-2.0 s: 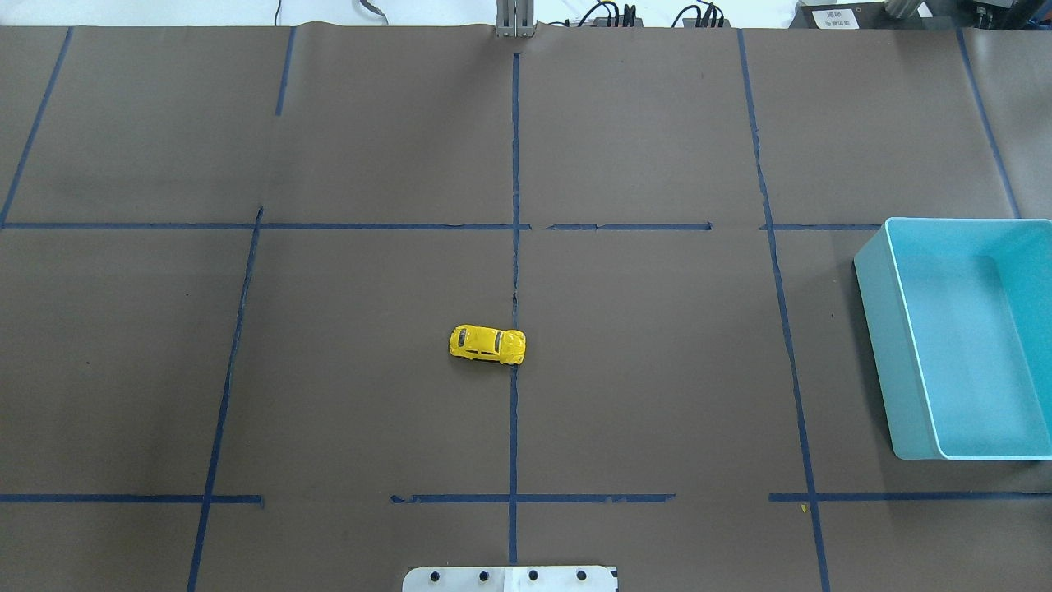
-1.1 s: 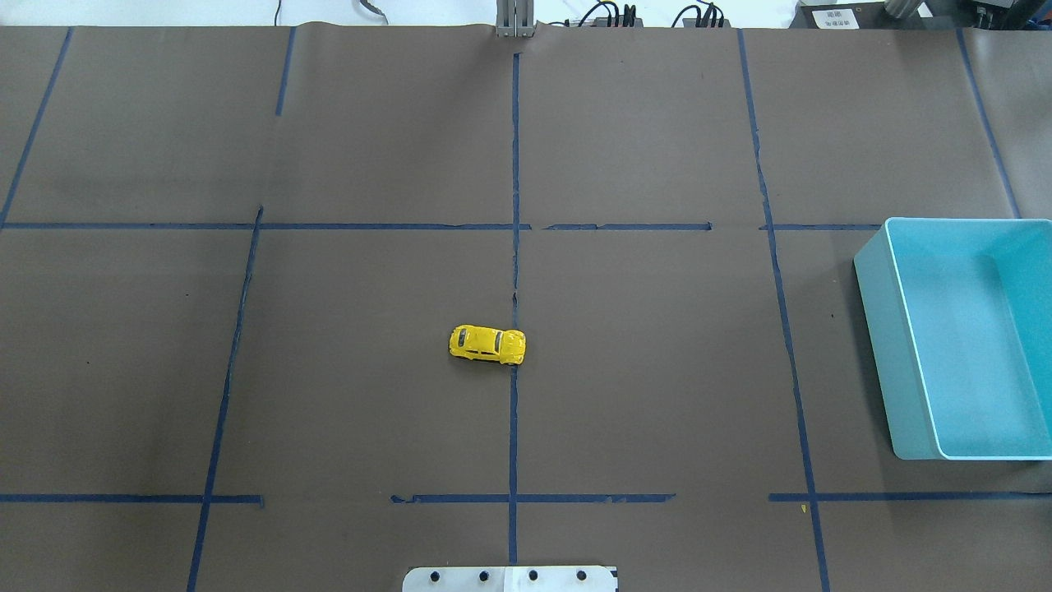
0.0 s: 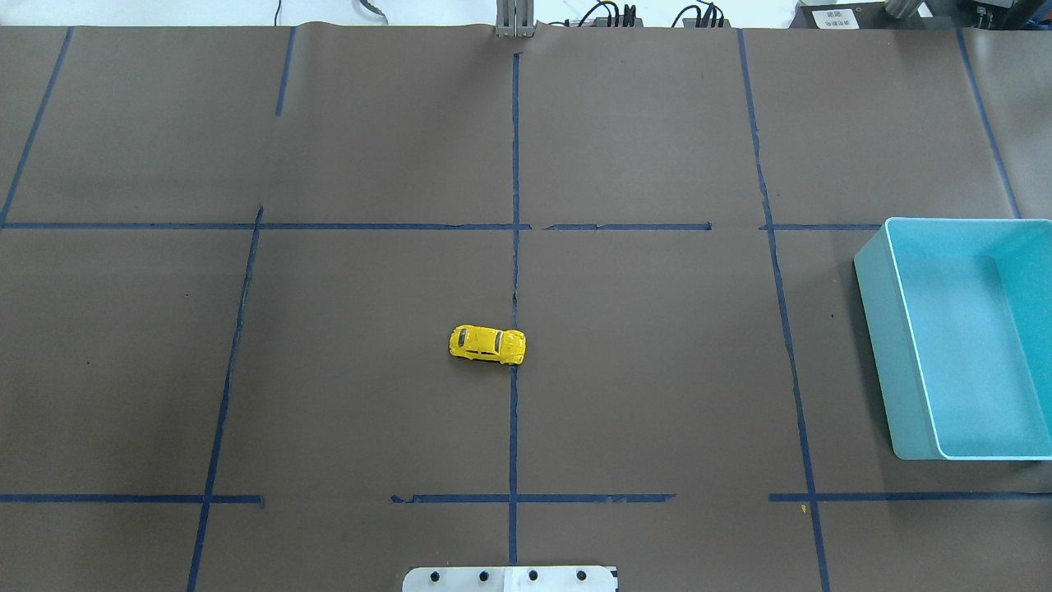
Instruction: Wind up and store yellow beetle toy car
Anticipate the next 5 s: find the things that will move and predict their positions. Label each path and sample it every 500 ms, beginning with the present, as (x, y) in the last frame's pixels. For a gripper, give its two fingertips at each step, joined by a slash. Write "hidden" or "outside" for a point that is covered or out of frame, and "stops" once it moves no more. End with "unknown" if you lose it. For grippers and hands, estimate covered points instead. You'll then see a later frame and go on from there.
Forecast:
robot's left gripper: outside outside outside (153, 173)/(160, 243) (340, 266)/(322, 338) (419, 283)/(403, 351) (467, 297)/(454, 361) (492, 316)/(480, 378) (499, 311)/(488, 371) (498, 317)/(487, 376) (498, 320)/(487, 378)

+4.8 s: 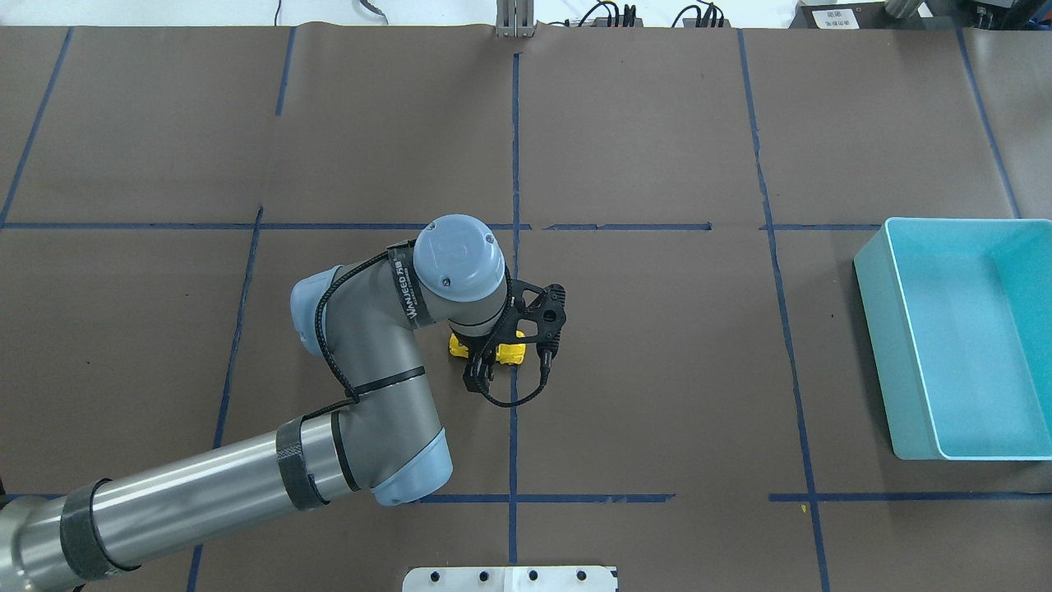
yellow beetle toy car: (488, 344) (488, 344) (488, 345) (490, 344) (488, 337) (485, 329) stops
robot's left gripper: (497, 320)/(486, 378) (502, 322)/(491, 379) (502, 329)/(492, 377) (500, 334)/(495, 363) (497, 320)/(492, 348) (496, 314)/(491, 342) (494, 308)/(490, 336) (497, 312)/(492, 341) stops

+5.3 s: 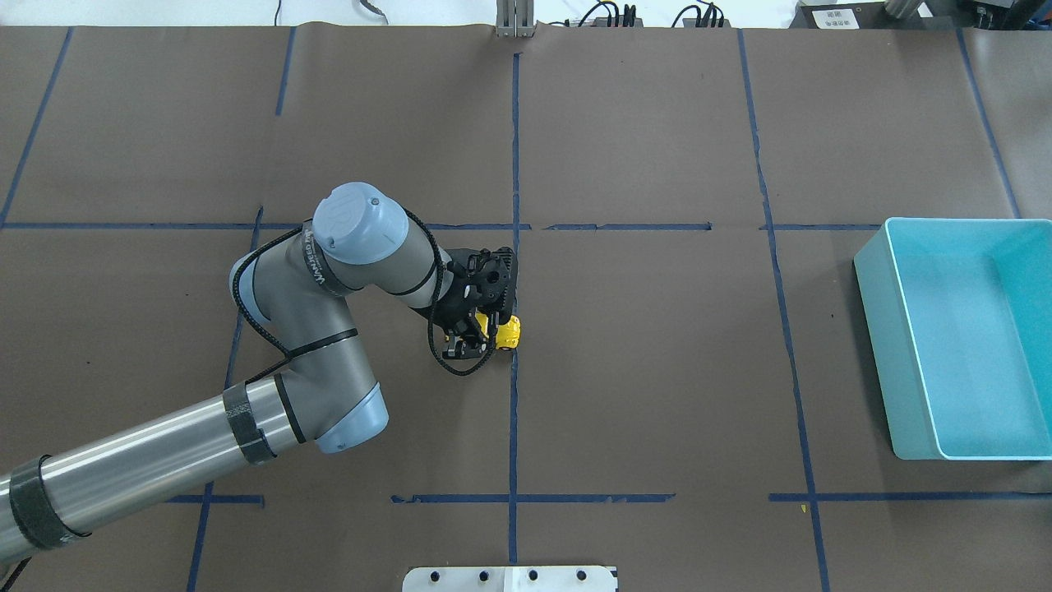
yellow beetle toy car: (483, 327) (461, 323) (437, 316) (423, 314) (449, 316) (552, 326) (657, 336) (681, 337) stops
robot's left gripper: (494, 320)/(490, 348) (473, 315)/(469, 342) (432, 308)/(426, 334) (391, 296)/(384, 325) (367, 273)/(355, 327) (362, 264)/(350, 319) (345, 243)/(335, 298) (305, 200)/(300, 253) (276, 183)/(280, 236) (205, 161)/(226, 217) (79, 107)/(140, 147)

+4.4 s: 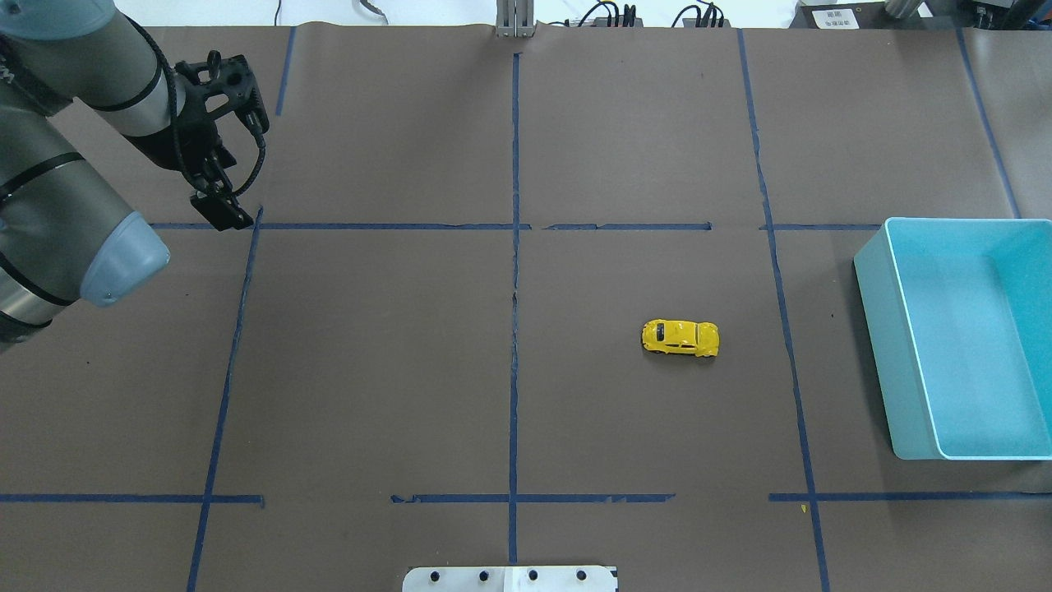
robot's left gripper: (231, 169)/(245, 224) (117, 121)/(168, 166) outside/(41, 135) outside outside outside outside outside outside stops
robot's right gripper: outside outside outside outside (965, 237)/(1015, 195) (805, 270)/(840, 223) (690, 328)/(712, 275) (660, 364)/(676, 306) (666, 367)/(677, 309) (671, 366)/(678, 309) (673, 355)/(677, 316)

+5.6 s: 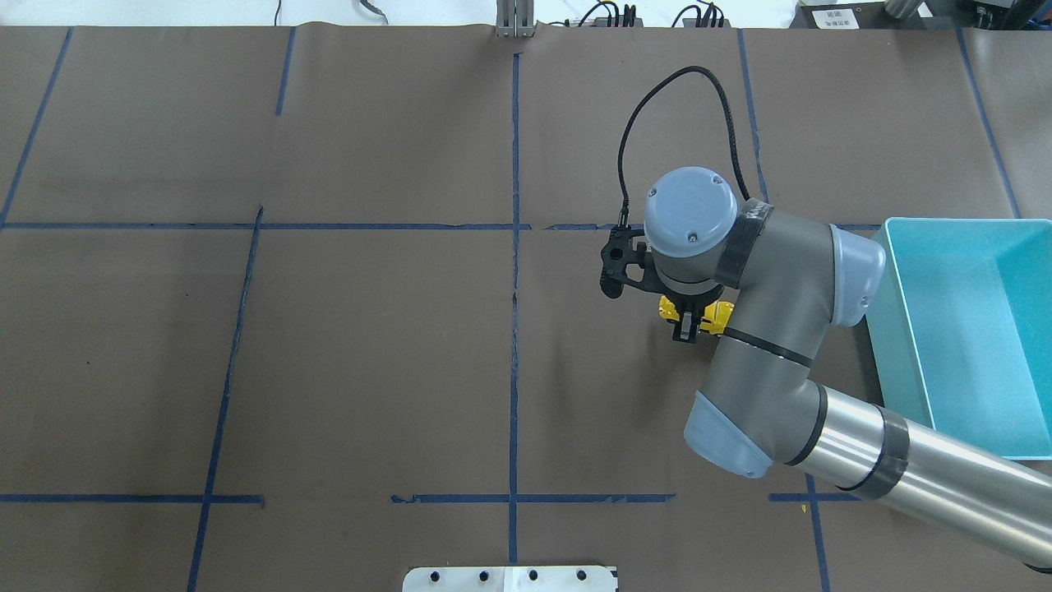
yellow beetle toy car: (699, 314) (777, 287) (856, 262) (927, 287) (956, 313) (973, 330) (986, 343) (970, 351) (953, 359) stops
robot's right gripper: (690, 327)/(694, 299) (747, 316)/(751, 286) (849, 279)/(852, 248) (921, 303)/(922, 271) (954, 333)/(952, 301) (984, 353)/(978, 320) (998, 361)/(991, 328) (995, 364)/(987, 327) (999, 379)/(984, 312) (1025, 373)/(1016, 306) outside

